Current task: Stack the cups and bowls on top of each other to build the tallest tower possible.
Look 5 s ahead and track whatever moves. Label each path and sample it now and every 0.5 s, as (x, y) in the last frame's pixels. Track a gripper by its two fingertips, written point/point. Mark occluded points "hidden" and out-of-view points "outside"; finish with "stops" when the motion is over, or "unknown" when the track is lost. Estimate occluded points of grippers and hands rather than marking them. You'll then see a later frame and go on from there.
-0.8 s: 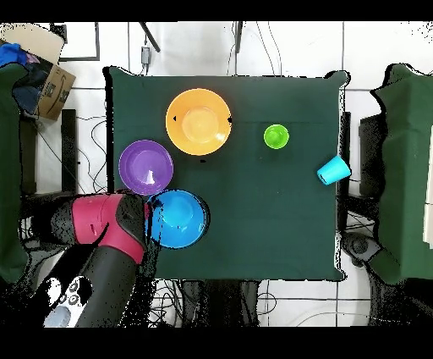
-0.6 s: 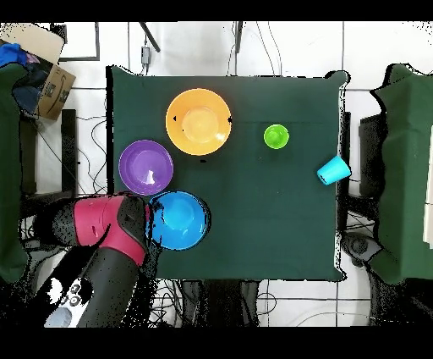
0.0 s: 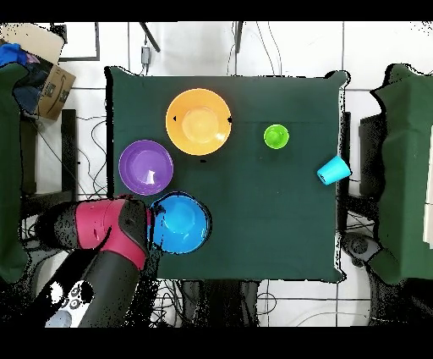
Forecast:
light blue bowl: (179, 224) (179, 228) (179, 230) (181, 230) (182, 230) (181, 228) (179, 224) (179, 218) stops
gripper: (161, 205)/(161, 205) (163, 209)/(163, 209) (162, 210)/(162, 210) (164, 210)/(164, 210) (167, 211)/(167, 211) (165, 209)/(165, 209) (164, 205)/(164, 205) (162, 199)/(162, 199) (166, 196)/(166, 196) stops

